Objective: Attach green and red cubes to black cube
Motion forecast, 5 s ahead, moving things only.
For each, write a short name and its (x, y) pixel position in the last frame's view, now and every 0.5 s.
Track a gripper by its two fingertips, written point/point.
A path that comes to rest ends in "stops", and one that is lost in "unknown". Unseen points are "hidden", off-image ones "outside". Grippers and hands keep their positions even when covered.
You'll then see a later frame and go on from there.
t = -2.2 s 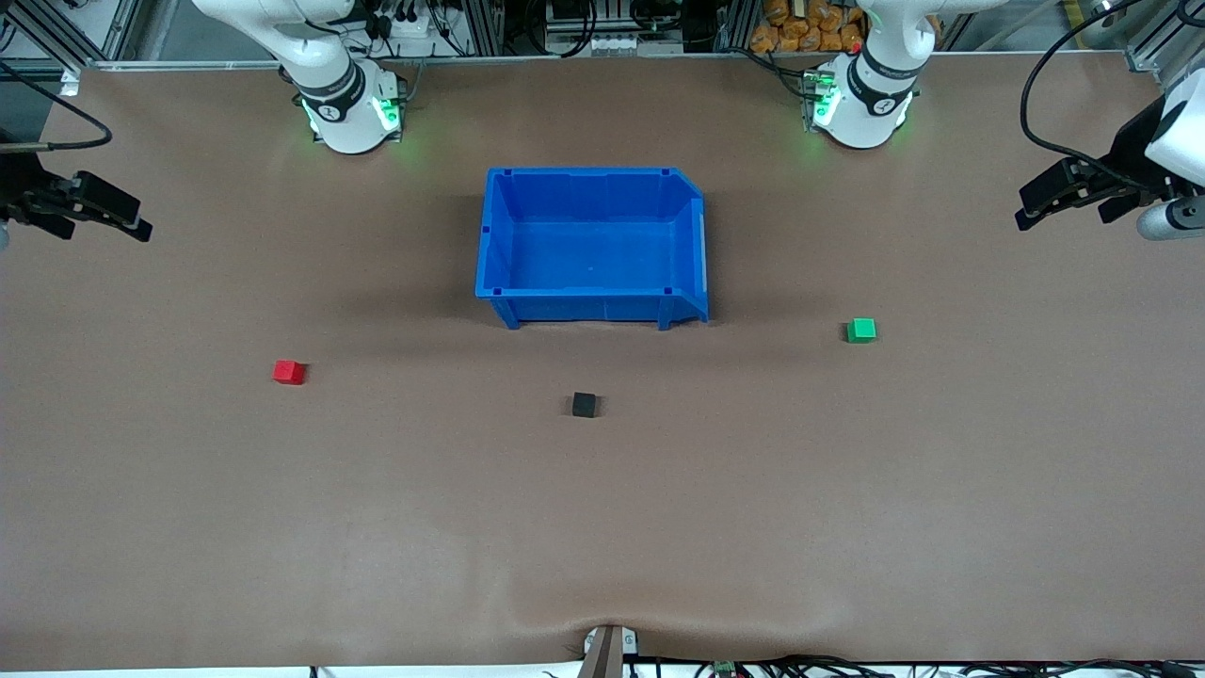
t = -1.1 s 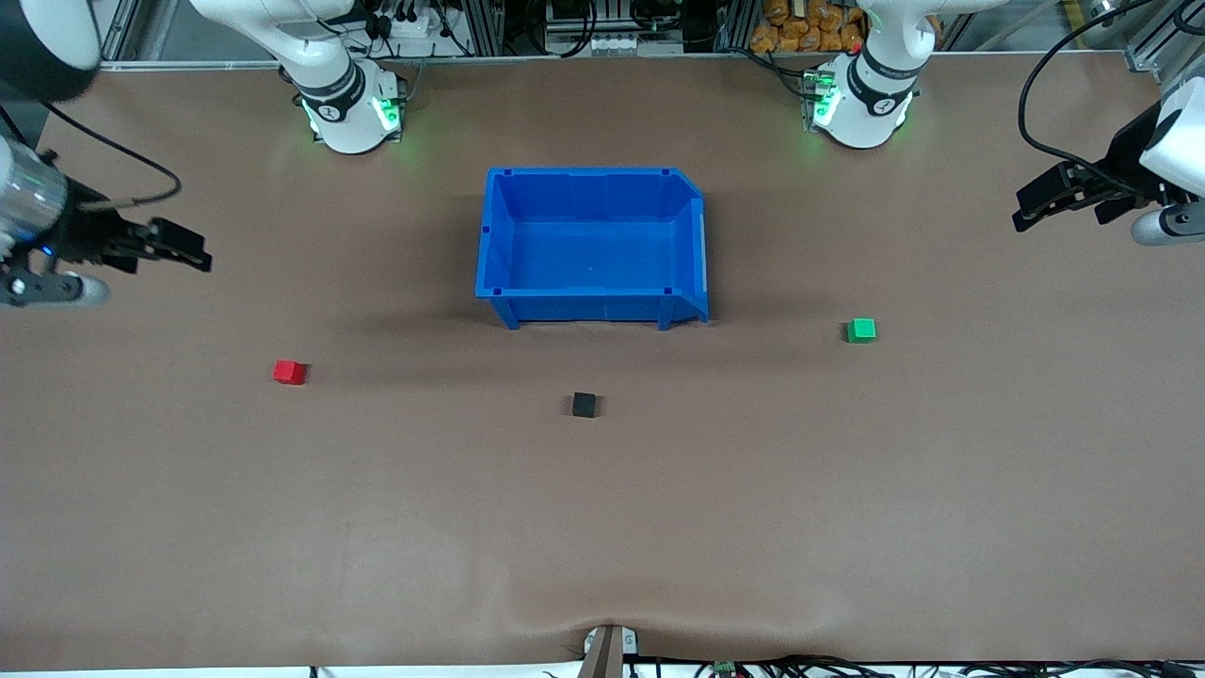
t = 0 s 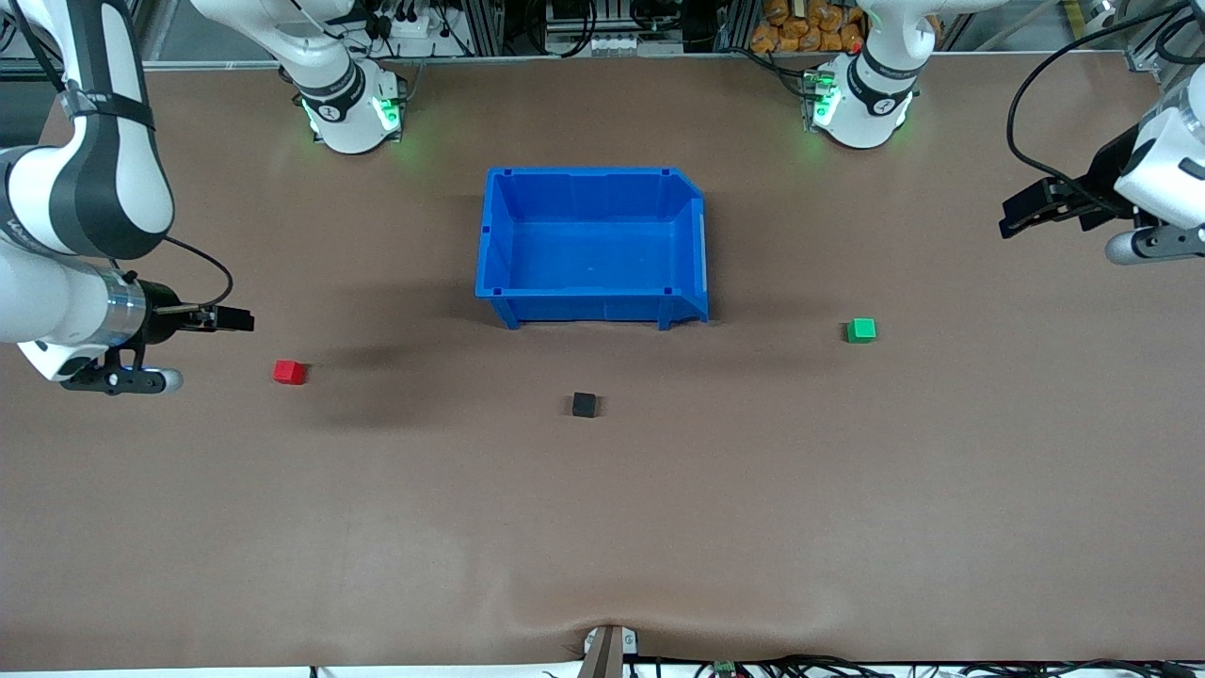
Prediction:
red cube: (288, 373) (288, 373) (288, 373) (288, 373) (288, 373) (288, 373) (288, 373) (288, 373) (293, 375) (324, 384) (379, 393)
green cube: (860, 330) (860, 330) (860, 330) (860, 330) (860, 330) (860, 330) (860, 330) (860, 330) (860, 333) (847, 349) (807, 378)
robot's left gripper: (1015, 239)/(1090, 230) (986, 266)/(1056, 259) (933, 304)/(995, 300) (895, 328)/(952, 325) (858, 338)/(910, 336) (841, 344)/(890, 343) (840, 344)/(887, 342) (840, 338)/(880, 336) (848, 337)/(868, 336) (846, 355)/(866, 351) (811, 389)/(828, 378)
robot's right gripper: (192, 322)/(250, 324) (210, 336)/(266, 339) (223, 340)/(274, 345) (237, 356)/(284, 367) (252, 366)/(298, 376) (258, 374)/(303, 380) (263, 374)/(305, 378) (277, 376)/(296, 378) (278, 374)/(297, 378) (316, 387)/(331, 398) (377, 389)/(386, 408)

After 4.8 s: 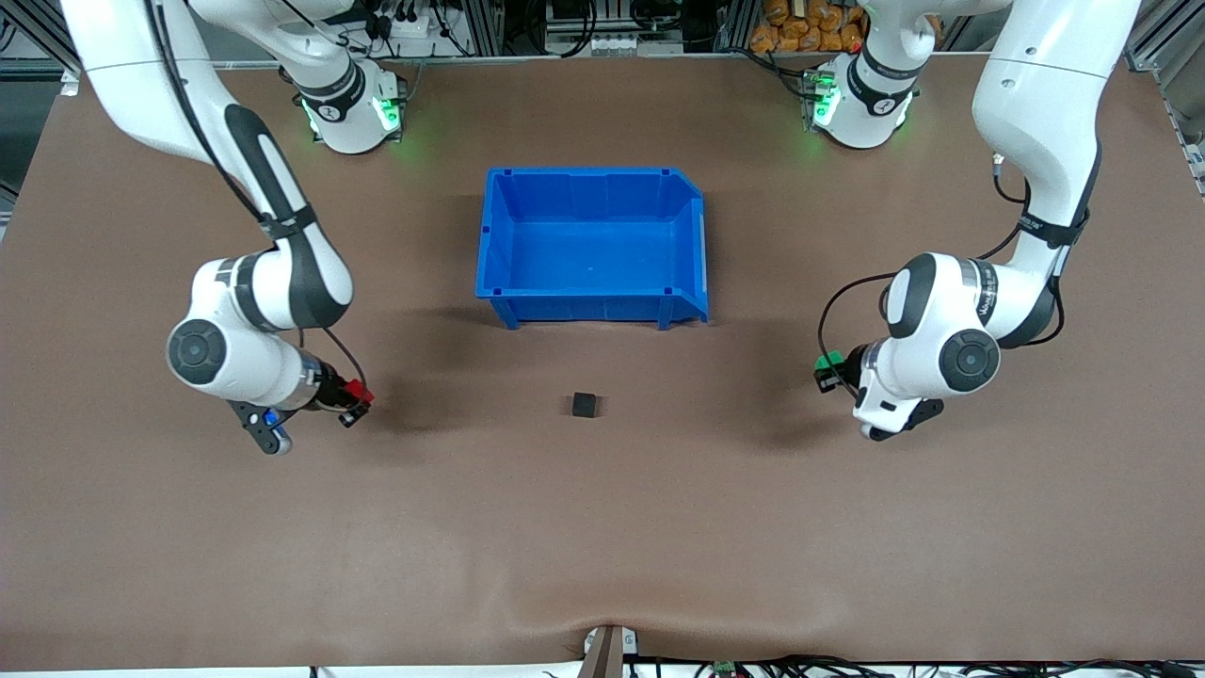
red cube: (358, 394) (412, 392) (478, 399) (501, 409) (534, 414) (540, 414) (550, 407) (559, 400) stops
green cube: (828, 367) (774, 395) (720, 412) (680, 419) (639, 416) (640, 418) (640, 420) (640, 422) (636, 419) (631, 416) (619, 411)
robot's left gripper: (824, 376)/(842, 367) (772, 405)/(787, 391) (718, 420)/(729, 402) (681, 427)/(687, 406) (641, 424)/(643, 403) (641, 427)/(643, 405) (641, 429)/(643, 408) (641, 430)/(643, 408) (641, 430)/(642, 408) (634, 426)/(635, 404) (617, 415)/(619, 394)
robot's right gripper: (353, 391)/(366, 407) (410, 385)/(415, 405) (478, 389)/(478, 410) (502, 399)/(499, 420) (536, 406)/(532, 426) (541, 405)/(538, 426) (558, 392)/(554, 412) (562, 390)/(558, 410) (564, 384)/(558, 417) (553, 380)/(548, 429) (497, 377)/(501, 431)

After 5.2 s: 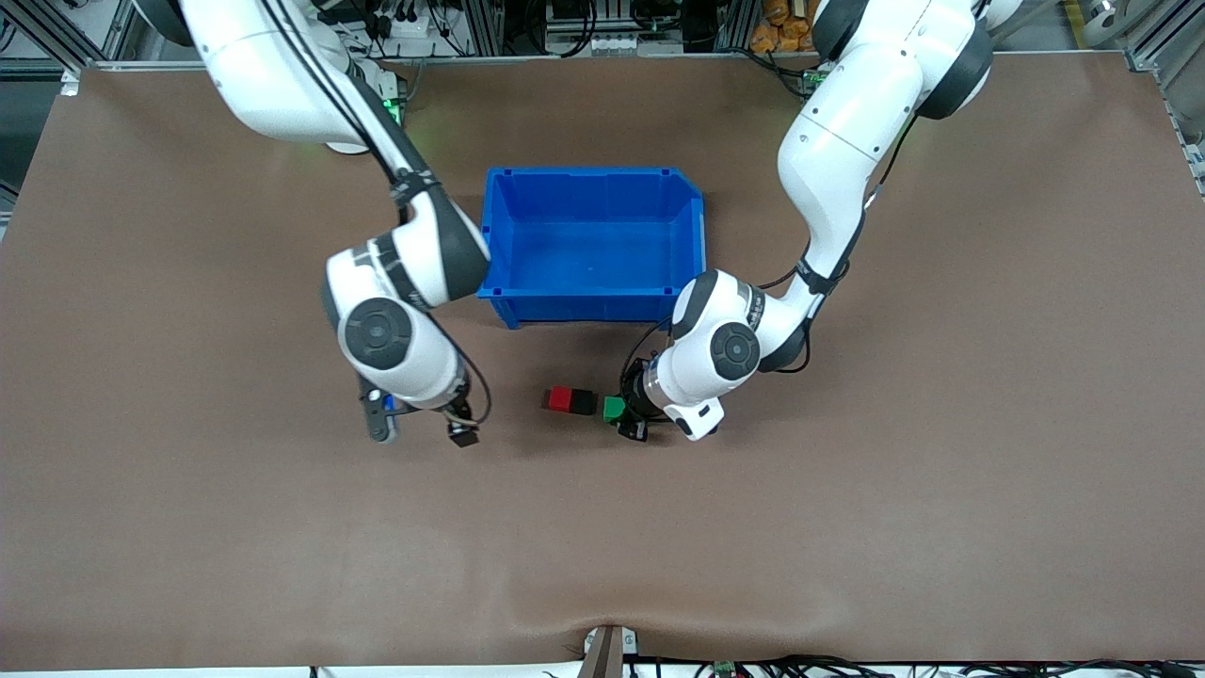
robot's left gripper: (616, 416)/(617, 395) (609, 409)/(612, 389) (608, 408)/(609, 387) (608, 416)/(608, 395) (603, 413)/(604, 393) (600, 420)/(602, 386) (642, 434)/(652, 380) (752, 437)/(769, 379) (883, 404)/(910, 346) (978, 366)/(1017, 313) (999, 320)/(1053, 277)
robot's right gripper: (459, 375)/(472, 428) (372, 357)/(406, 401) (286, 352)/(334, 384) (205, 335)/(264, 347) (159, 307)/(225, 307) (110, 282)/(180, 279) (94, 249)/(167, 246) (81, 238)/(154, 240) (71, 235)/(144, 242) (68, 233)/(141, 241) (75, 225)/(147, 232)

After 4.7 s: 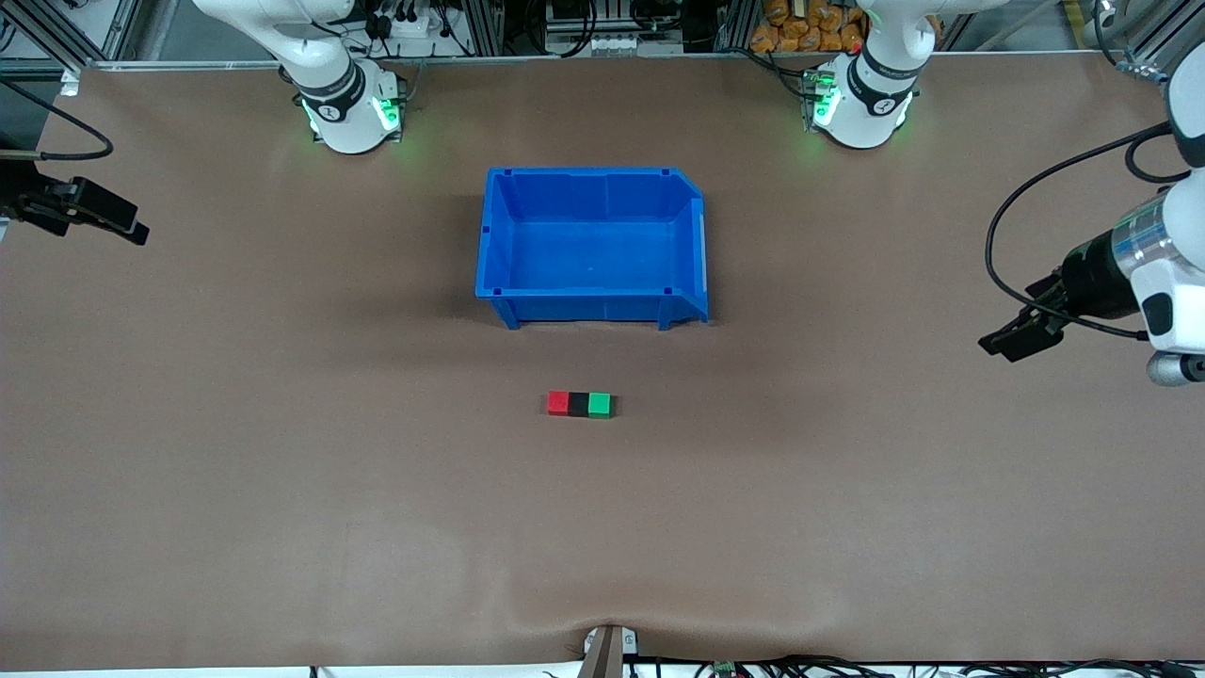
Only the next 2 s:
robot's left gripper: (999, 348)/(1042, 298) (1000, 296)/(1063, 264) (1001, 225)/(1074, 209) (999, 196)/(1074, 185) (1002, 189)/(1079, 179)

